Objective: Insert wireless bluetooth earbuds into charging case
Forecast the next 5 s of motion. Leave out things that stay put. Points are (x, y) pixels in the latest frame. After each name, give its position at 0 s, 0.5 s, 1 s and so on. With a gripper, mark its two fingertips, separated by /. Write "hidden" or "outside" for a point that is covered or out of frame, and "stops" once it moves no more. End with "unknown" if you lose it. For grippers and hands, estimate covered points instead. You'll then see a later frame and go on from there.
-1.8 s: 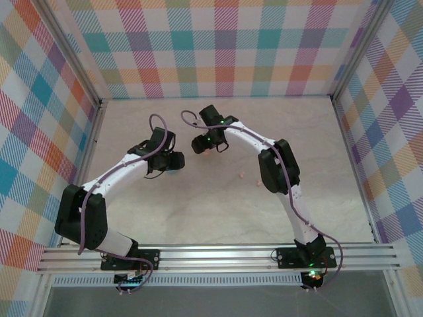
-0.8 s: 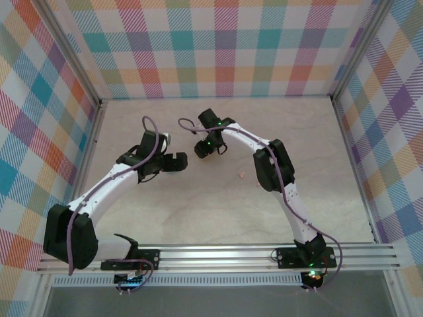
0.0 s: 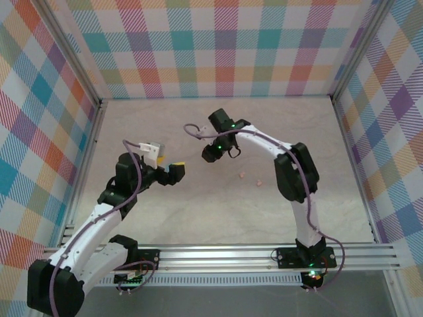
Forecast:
pink earbud charging case: hidden (211, 156) (208, 155) (206, 157) (208, 157) (204, 145) (203, 138) (201, 133) (200, 132) (208, 131) (214, 134)
robot's left gripper: (165, 154)/(184, 163) (175, 146)/(187, 154) (194, 151)/(200, 148) (206, 158)/(210, 155) (207, 155)/(209, 153) (200, 143)/(201, 141) (199, 135)/(200, 132) (199, 132)/(199, 130) (198, 131)/(198, 128) (184, 135)/(192, 135) (197, 146)/(206, 164)
robot's right gripper: (204, 156)/(209, 150) (210, 161)/(213, 153) (208, 160)/(210, 150) (206, 163)/(208, 153) (206, 163)/(211, 147) (217, 138)/(225, 139) (207, 132)/(210, 138) (204, 133)/(205, 137) (203, 132)/(204, 135) (215, 129)/(215, 132) (221, 136)/(221, 139)

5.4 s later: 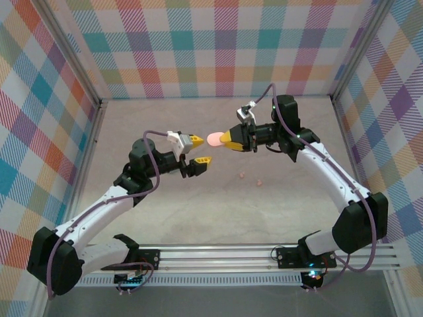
pink earbud charging case: (216, 139) (216, 140) (217, 140) (217, 141) (217, 140) (217, 140) (215, 142) (213, 146) (213, 148) (213, 150) (214, 155)
robot's left gripper: (205, 141)/(213, 157) (214, 133)/(221, 149) (215, 135)/(221, 149) (215, 134)/(222, 148) (216, 135)/(222, 148) (218, 138)/(222, 147) (215, 141)/(219, 150) (212, 145)/(215, 154) (212, 148)/(215, 157) (213, 150)/(216, 158) (214, 155)/(216, 163)
robot's right gripper: (222, 139)/(223, 141) (222, 140)/(223, 143) (223, 141)/(223, 143) (222, 141)/(223, 144) (222, 141)/(223, 143) (222, 140)/(223, 145) (231, 137)/(235, 137) (222, 159)/(229, 143) (220, 154)/(228, 139) (219, 151)/(227, 136) (219, 160)/(226, 141)

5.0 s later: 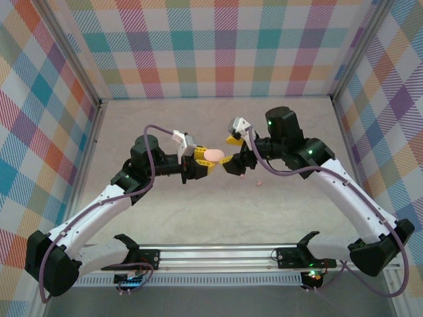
pink earbud charging case: (214, 155) (214, 159) (214, 162) (214, 162) (213, 163) (214, 161) (215, 158) (211, 160) (208, 162) (206, 162) (204, 163)
robot's left gripper: (214, 155)/(216, 163) (214, 158)/(216, 167) (215, 161)/(216, 170) (215, 161)/(216, 170) (215, 162)/(216, 172) (215, 164)/(216, 174) (215, 160)/(217, 168) (210, 167)/(213, 174) (208, 165)/(212, 172) (205, 165)/(208, 172) (203, 166)/(207, 173)
robot's right gripper: (219, 160)/(226, 140) (218, 171)/(219, 152) (216, 169)/(217, 156) (217, 167)/(217, 157) (218, 167)/(218, 158) (218, 154)/(221, 142) (218, 148)/(224, 136) (249, 137)/(258, 137) (239, 172)/(248, 174) (234, 173)/(245, 174) (224, 171)/(235, 170)

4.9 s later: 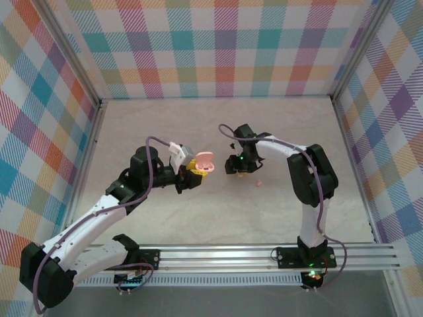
robot's right gripper: (228, 171)/(238, 170) (216, 172)/(226, 168) (232, 171)/(242, 173) (235, 171)/(243, 177) (235, 173)/(242, 177) (233, 166)/(239, 170) (235, 170)/(240, 172) (238, 169)/(240, 170) (240, 159)/(243, 160) (245, 149)/(248, 149) (229, 147)/(231, 147)

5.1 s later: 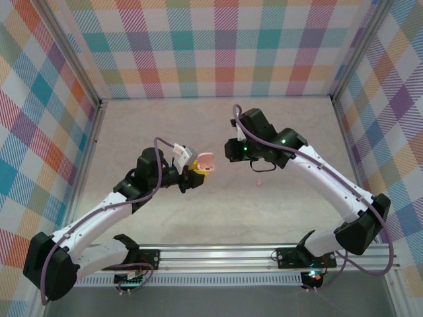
robot's right gripper: (226, 148)/(229, 148) (221, 150)/(223, 150) (216, 152)/(218, 152) (212, 152)/(214, 151) (208, 151)/(210, 150) (209, 154)/(210, 152) (208, 157)/(209, 154) (209, 157)/(210, 155) (209, 159)/(210, 156) (207, 162)/(209, 157) (203, 166)/(206, 159)

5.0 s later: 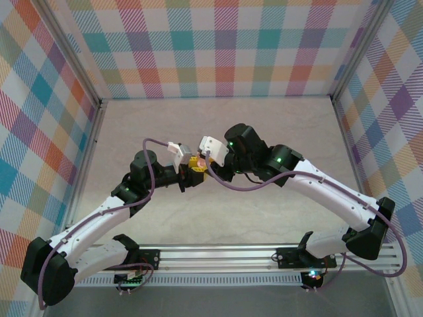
robot's right gripper: (203, 166)/(206, 159) (201, 157)/(206, 148) (207, 150)/(212, 145) (206, 155)/(210, 154) (207, 157)/(214, 157) (204, 160)/(212, 159) (205, 162)/(211, 161) (204, 159)/(207, 158) (207, 156)/(209, 154) stops

